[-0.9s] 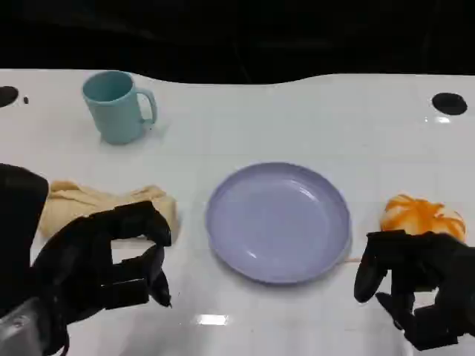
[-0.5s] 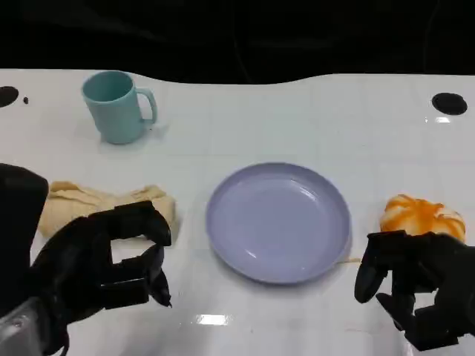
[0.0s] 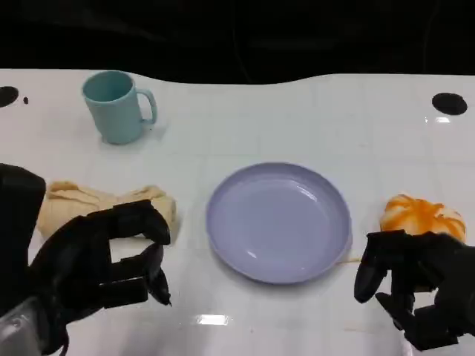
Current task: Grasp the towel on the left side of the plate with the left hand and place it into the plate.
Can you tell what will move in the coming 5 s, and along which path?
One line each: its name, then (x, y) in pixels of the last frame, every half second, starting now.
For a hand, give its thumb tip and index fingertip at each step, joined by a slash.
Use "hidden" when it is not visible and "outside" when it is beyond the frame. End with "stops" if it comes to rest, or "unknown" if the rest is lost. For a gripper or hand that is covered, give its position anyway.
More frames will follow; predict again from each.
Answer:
rolled beige towel: (107, 213) (107, 213) (107, 213) (107, 213) (107, 213) (106, 214) (113, 209) (138, 195) (205, 185) (256, 202) (265, 215)
left black robot hand: (159, 245)/(167, 243) (164, 231)/(182, 200) (140, 211)/(161, 165) (125, 211)/(148, 154) (121, 228)/(138, 190) (122, 228)/(140, 194) (128, 221)/(143, 188) (149, 209)/(164, 174) (214, 206)/(232, 166) (265, 218)/(285, 177) (271, 209)/(301, 170)
right black robot hand: (376, 294)/(360, 301) (373, 295)/(357, 303) (370, 296)/(353, 303) (367, 296)/(351, 303) stops

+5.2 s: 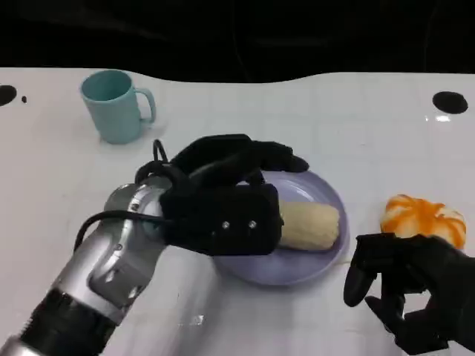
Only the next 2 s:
left black robot hand: (273, 205)/(308, 167) (237, 210)/(269, 197) (181, 237)/(211, 238) (162, 260)/(177, 262) (157, 257)/(164, 255)
right black robot hand: (366, 297)/(350, 305) (366, 297)/(350, 304) (368, 295)/(352, 302) (376, 294)/(359, 301) (376, 295)/(361, 303)

